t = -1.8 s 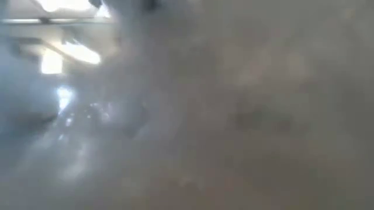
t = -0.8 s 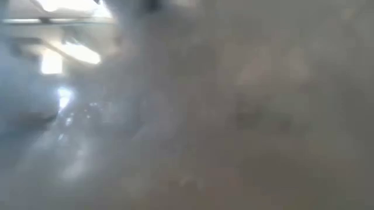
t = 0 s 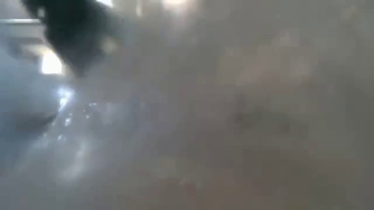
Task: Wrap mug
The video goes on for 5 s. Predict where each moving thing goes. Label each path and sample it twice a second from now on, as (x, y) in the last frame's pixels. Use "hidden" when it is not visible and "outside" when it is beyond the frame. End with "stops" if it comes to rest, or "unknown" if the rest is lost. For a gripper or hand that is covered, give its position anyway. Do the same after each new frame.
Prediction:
translucent wrapping sheet: (207, 112) (207, 112) (207, 112) (208, 113) (209, 114) (209, 114) (209, 114) (210, 114) (211, 114) (213, 115) (214, 115)

